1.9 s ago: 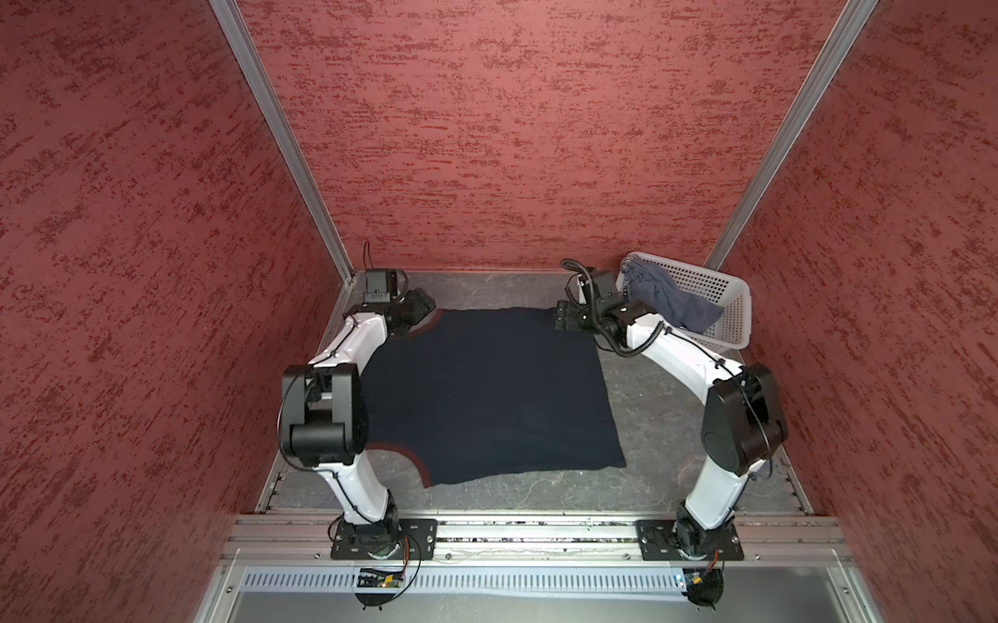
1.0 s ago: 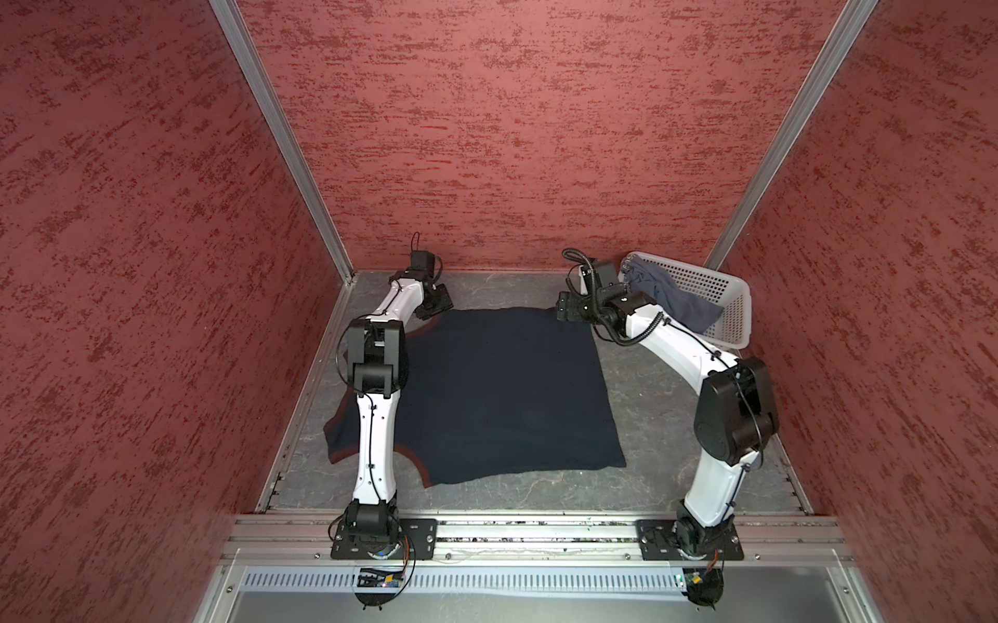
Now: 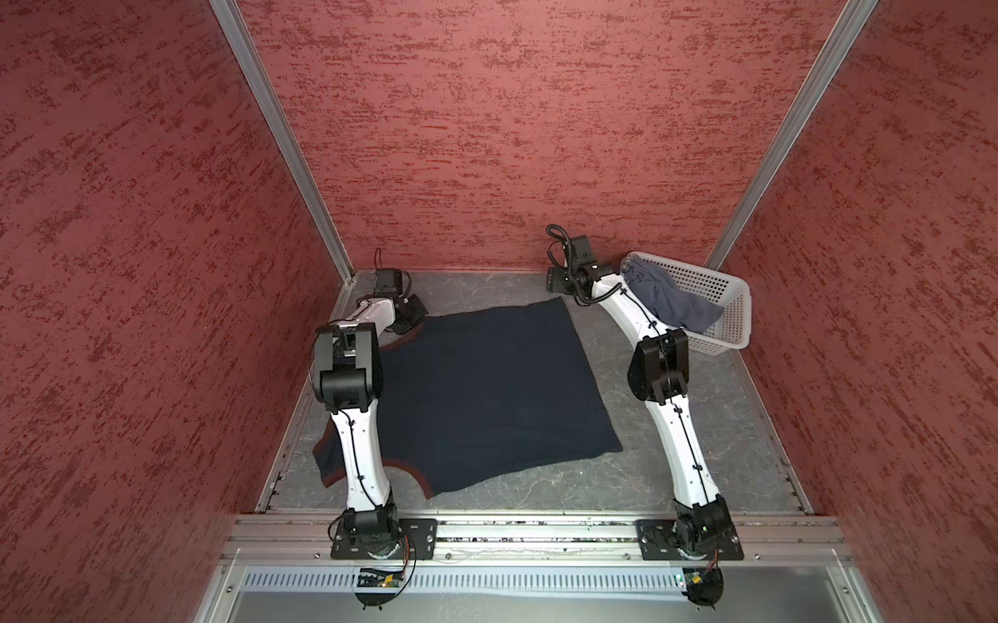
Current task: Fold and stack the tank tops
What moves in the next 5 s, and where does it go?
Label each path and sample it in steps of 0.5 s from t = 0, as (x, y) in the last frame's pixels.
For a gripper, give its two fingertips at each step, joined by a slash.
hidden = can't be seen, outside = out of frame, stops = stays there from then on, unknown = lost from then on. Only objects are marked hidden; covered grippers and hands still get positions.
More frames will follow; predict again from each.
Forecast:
robot's left gripper: (421, 318)/(421, 318) (424, 316)/(424, 316) (432, 316)/(432, 316) (433, 313)/(433, 313) (441, 305)/(441, 305) (441, 308)/(441, 308) (436, 321)/(437, 321) (435, 340)/(436, 340) (426, 366)/(438, 357) (432, 366)/(445, 356) (440, 364)/(449, 359)
robot's right gripper: (552, 281)/(575, 284) (558, 286)/(575, 289) (558, 296)/(566, 297) (574, 298)/(574, 298) (592, 295)/(592, 295) (595, 301)/(596, 301) (597, 307)/(597, 307) (601, 321)/(601, 321) (606, 339)/(618, 342) (593, 328)/(605, 332) (589, 338)/(599, 341)

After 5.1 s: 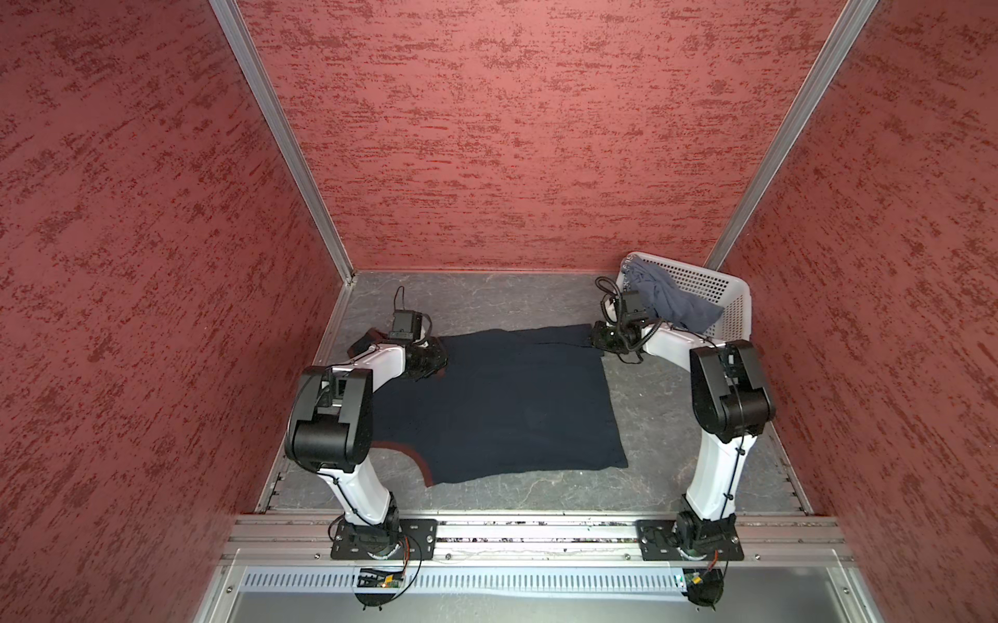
robot's left gripper: (440, 365)/(449, 360) (446, 360)/(446, 360) (441, 358)/(441, 358) (441, 357)/(442, 356) (441, 358)/(442, 358) (441, 358)/(441, 357) (439, 360)/(439, 360) (437, 361)/(437, 361) (433, 360)/(433, 360) (430, 330)/(430, 330) (432, 364)/(434, 362)
robot's right gripper: (589, 339)/(598, 341) (593, 348)/(593, 348) (603, 343)/(607, 344) (596, 346)/(600, 347) (594, 344)/(600, 346) (593, 343)/(600, 346) (593, 344)/(599, 346) (589, 350)/(593, 351) (597, 352)/(597, 352) (598, 331)/(598, 331) (601, 359)/(601, 359)

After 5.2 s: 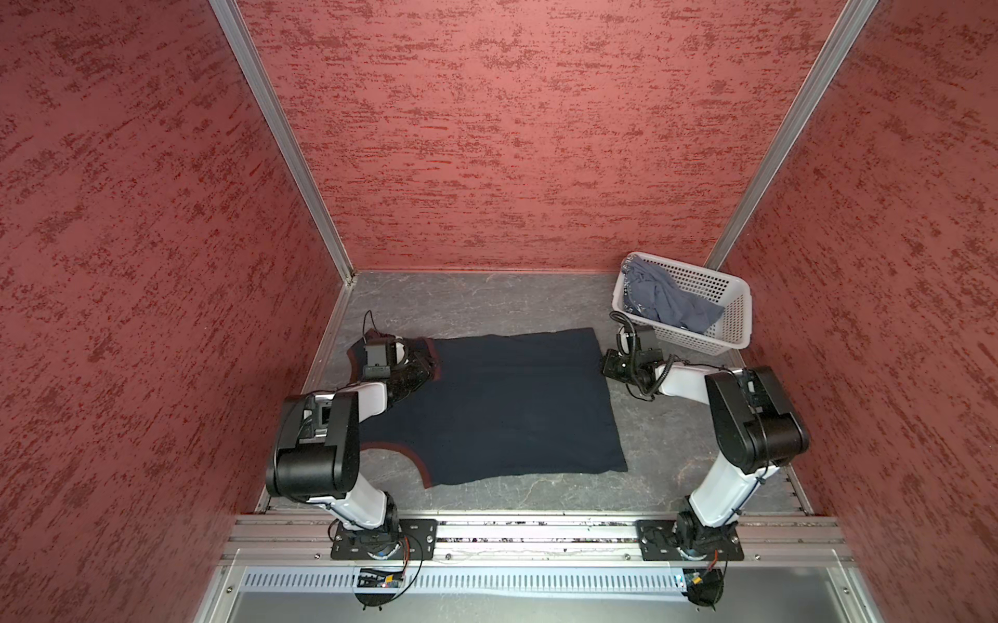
navy tank top with red trim: (482, 407) (482, 407) (484, 409) (500, 414) (508, 417) stops
robot's left gripper: (428, 370)/(436, 363) (434, 345)/(448, 336) (455, 369)/(468, 361) (448, 363)/(464, 352) (393, 347)/(408, 335) (388, 351)/(403, 341) (395, 347)/(397, 345) (385, 361)/(387, 359) (385, 374)/(387, 371) stops
robot's right gripper: (599, 363)/(605, 365) (587, 339)/(603, 343) (563, 362)/(579, 366) (593, 364)/(609, 370) (593, 366)/(610, 371) (593, 365)/(610, 371) (595, 365)/(612, 371) (598, 365)/(615, 371) (535, 362)/(553, 361) (465, 383)/(484, 378) (471, 385)/(479, 383)

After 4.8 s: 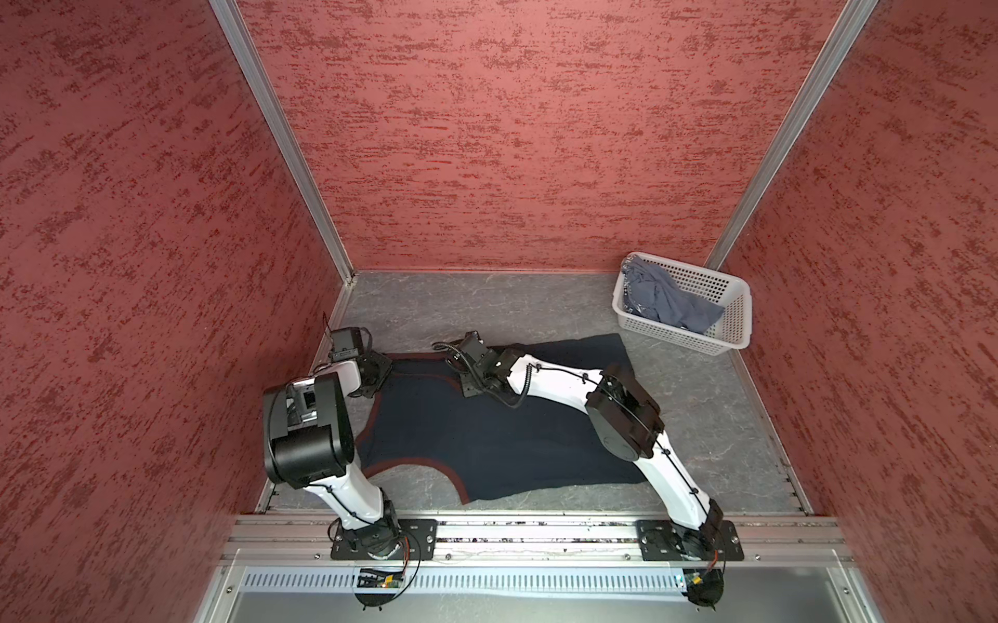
robot's left gripper: (382, 378)/(387, 368) (379, 379)/(386, 367) (377, 381)/(385, 364) (375, 365)/(382, 352) (372, 376)/(379, 359) (373, 373)/(380, 359) (374, 372)/(379, 360) (374, 373)/(380, 359) (372, 377)/(377, 357) (375, 378)/(381, 357) (379, 400)/(388, 375)
robot's right gripper: (464, 382)/(480, 378) (481, 394)/(484, 393) (482, 395)/(487, 393) (477, 382)/(479, 381) (469, 389)/(480, 385) (461, 390)/(473, 386) (472, 385)/(472, 385) (474, 392)/(474, 392) (460, 407)/(471, 402) (462, 401)/(474, 396) (468, 393)/(481, 388)

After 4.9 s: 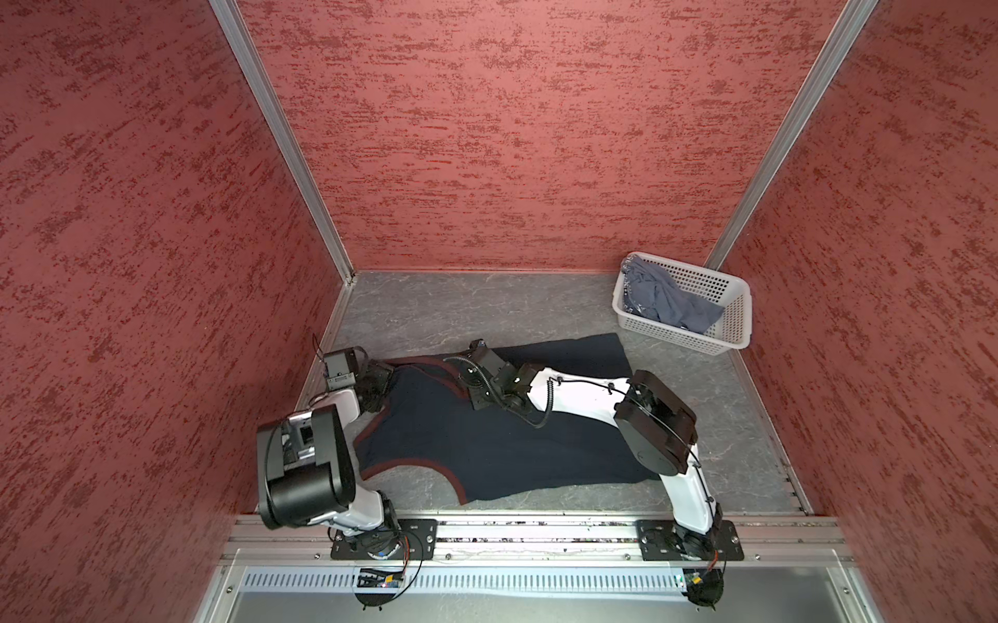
navy tank top with red trim: (507, 419) (507, 419) (506, 419) (502, 420) (498, 412) (493, 400) (490, 396) (489, 396) (488, 395) (488, 394) (487, 386)
robot's left gripper: (382, 392)/(391, 368) (375, 373)/(388, 352) (397, 362)/(408, 346) (379, 382)/(384, 369) (380, 365)/(384, 356) (385, 343)/(390, 331) (367, 342)/(378, 319) (429, 408)/(450, 392) (441, 480)/(460, 470) (449, 468)/(459, 462) (453, 446)/(458, 443)
robot's right gripper: (468, 393)/(481, 388) (470, 395)/(483, 390) (472, 398)/(486, 393) (473, 398)/(487, 394) (495, 387)/(508, 385) (511, 362)/(524, 362) (534, 373)/(551, 372) (592, 417)/(611, 421) (625, 449)/(642, 457) (622, 446)/(635, 453) (628, 433)/(628, 433)

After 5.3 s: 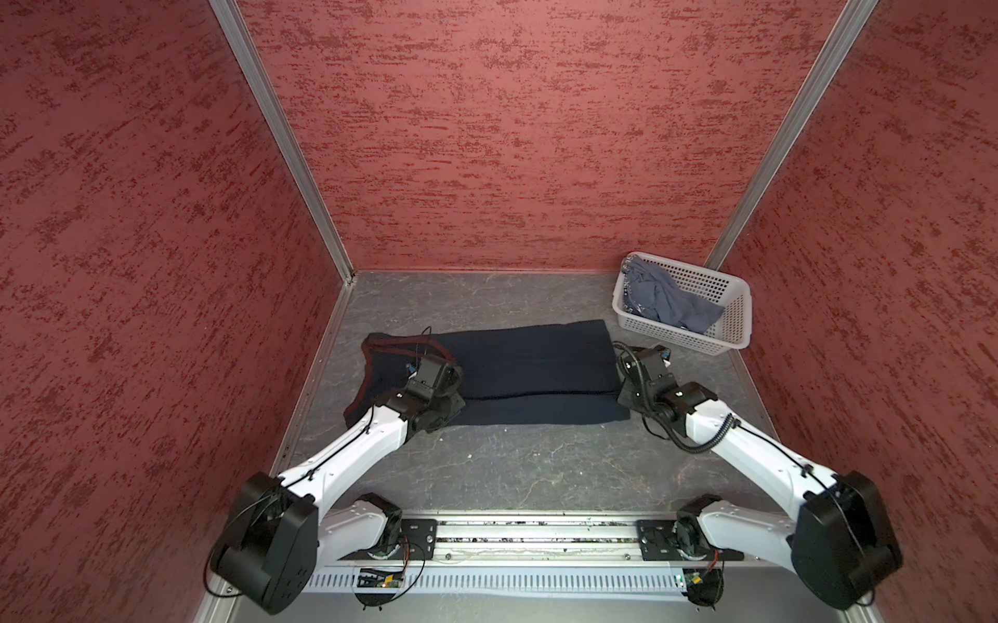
robot's left gripper: (453, 406)/(456, 403) (458, 377)/(461, 374) (443, 381)/(459, 367) (462, 371)/(478, 361) (460, 372)/(474, 362) (451, 367)/(472, 354) (414, 395)/(436, 378) (379, 442)/(395, 416) (384, 426)/(393, 405) (377, 409)/(385, 392) (366, 413)/(376, 387)
robot's right gripper: (631, 393)/(631, 393) (616, 355)/(616, 355) (607, 347)/(622, 352) (603, 350)/(621, 354) (612, 361)/(619, 362) (615, 357)/(633, 359) (568, 359)/(589, 359) (583, 382)/(604, 385) (585, 381)/(606, 384) stops

